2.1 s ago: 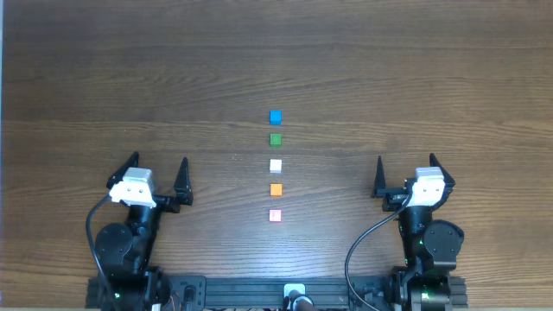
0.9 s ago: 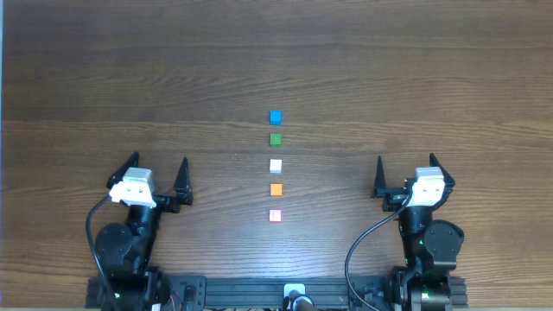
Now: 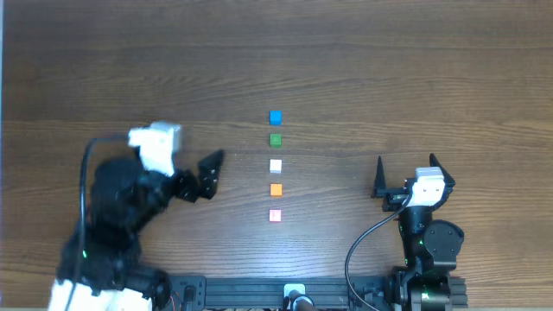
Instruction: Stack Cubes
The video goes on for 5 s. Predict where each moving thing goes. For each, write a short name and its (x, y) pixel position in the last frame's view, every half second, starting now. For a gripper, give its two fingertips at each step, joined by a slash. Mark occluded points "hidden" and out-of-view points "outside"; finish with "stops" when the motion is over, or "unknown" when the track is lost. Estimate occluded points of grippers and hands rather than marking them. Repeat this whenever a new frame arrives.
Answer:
left gripper: (175, 134)/(222, 150) (218, 180)/(262, 181) (251, 206)/(296, 206) (257, 213)/(296, 213) (263, 214)/(289, 214) (269, 215)/(283, 215) (271, 191)/(285, 191) (273, 166)/(287, 166) (275, 154)/(289, 154) (275, 159)/(288, 159) (272, 162)/(286, 162)

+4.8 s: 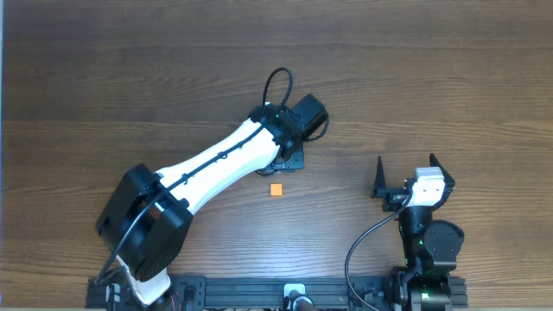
left gripper: (273, 161)/(287, 161) (270, 163)/(284, 163) (269, 161)/(283, 161) (270, 162)/(283, 162) (269, 163)/(284, 163) (264, 164)/(289, 164) (257, 169)/(294, 169) (257, 189)/(293, 189) (269, 189)/(283, 189) (270, 185)/(284, 185) (273, 165)/(287, 165)

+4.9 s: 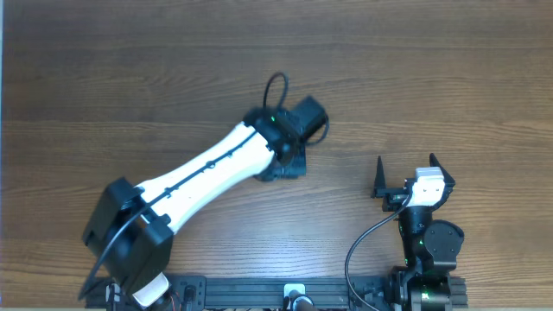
left gripper: (274, 168)/(288, 168) (270, 155)/(283, 155) (271, 156)/(285, 156) (271, 159)/(284, 159) (270, 159)/(284, 159) (269, 160)/(283, 160) (268, 160)/(283, 160) (267, 158)/(287, 158) (252, 132)/(289, 135) (181, 81)/(226, 90) (116, 114)/(170, 110)

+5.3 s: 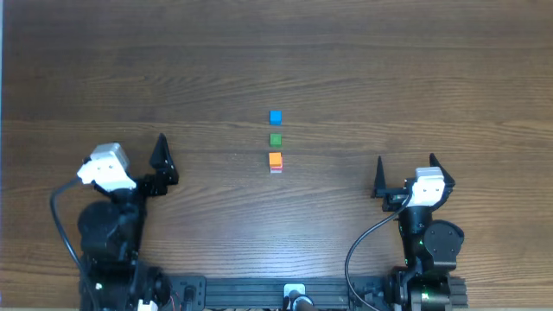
left gripper: (107, 146)/(162, 133) (123, 150)/(170, 147) (130, 155)/(176, 152) (133, 155)/(179, 153) (137, 157)/(182, 155) (139, 158)/(183, 156) (135, 156)/(180, 155) stops
right gripper: (379, 155)/(432, 153) (379, 155)/(432, 153) (379, 155)/(432, 153) (379, 155)/(432, 153) (378, 154)/(430, 151) (363, 141)/(415, 138) (325, 111)/(380, 108) (287, 80)/(344, 78) (265, 91)/(315, 90) (257, 116)/(303, 116) (254, 137)/(298, 137)

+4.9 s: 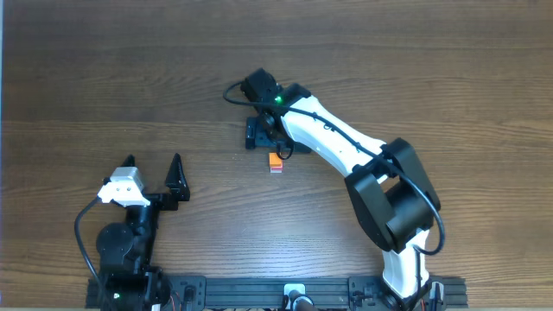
right gripper: (253, 136)/(298, 136) (255, 137)/(296, 137) (256, 136)/(295, 136) (262, 139)/(292, 139) (263, 139)/(287, 139) (267, 139)/(283, 139) (268, 140)/(282, 140) (267, 138)/(281, 138) (263, 130)/(277, 130) (261, 137)/(275, 137) (261, 146)/(275, 146)

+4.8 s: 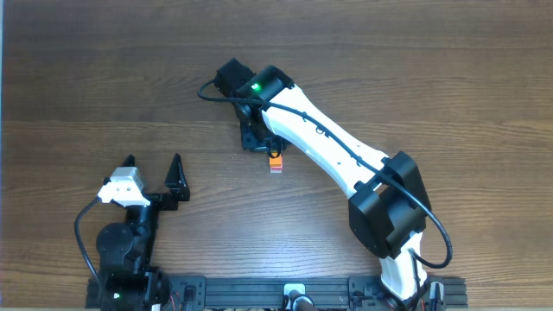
right gripper: (259, 143)/(273, 143) (264, 151)/(277, 151) (267, 156)/(281, 156) (267, 157)/(280, 157) (266, 157)/(280, 157) (266, 157)/(281, 157) (265, 157)/(283, 157) (264, 157)/(285, 157) (267, 132)/(295, 132) (270, 113)/(302, 113) (266, 114)/(298, 114)

